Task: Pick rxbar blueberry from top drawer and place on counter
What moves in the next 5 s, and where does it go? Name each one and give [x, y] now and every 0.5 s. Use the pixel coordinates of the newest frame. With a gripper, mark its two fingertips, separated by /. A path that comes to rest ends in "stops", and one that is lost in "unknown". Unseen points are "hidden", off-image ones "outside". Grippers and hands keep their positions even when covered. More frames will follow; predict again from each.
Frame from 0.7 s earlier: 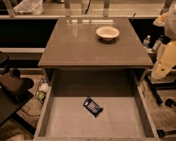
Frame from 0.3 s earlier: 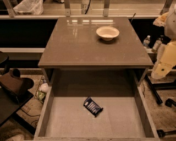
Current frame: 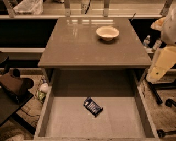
robot gripper with yellow fingers: [149, 80]/[152, 27] [135, 101]/[142, 51] [120, 115]/[130, 71] [114, 109]/[128, 69] [109, 110]/[124, 73] [102, 113]/[118, 79] [94, 116]/[112, 85] [89, 119]/[107, 91] [85, 122]/[103, 97] [86, 119]/[101, 98] [88, 115]/[97, 101]

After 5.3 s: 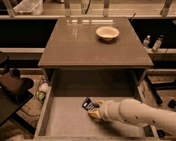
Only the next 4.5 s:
dark blue RXBAR blueberry bar: [92, 107] [93, 97] [93, 82] [91, 66] [76, 55] [56, 47] [50, 42] [55, 40] [64, 39] [63, 39]
robot gripper with yellow fingers: [89, 112]/[94, 103] [90, 102]/[95, 93] [91, 87]/[96, 78] [90, 71]/[94, 62] [75, 59]/[79, 50] [54, 50]/[57, 42] [48, 45]/[52, 38] [52, 41]/[56, 36] [60, 40]/[64, 35] [59, 40]/[63, 36]

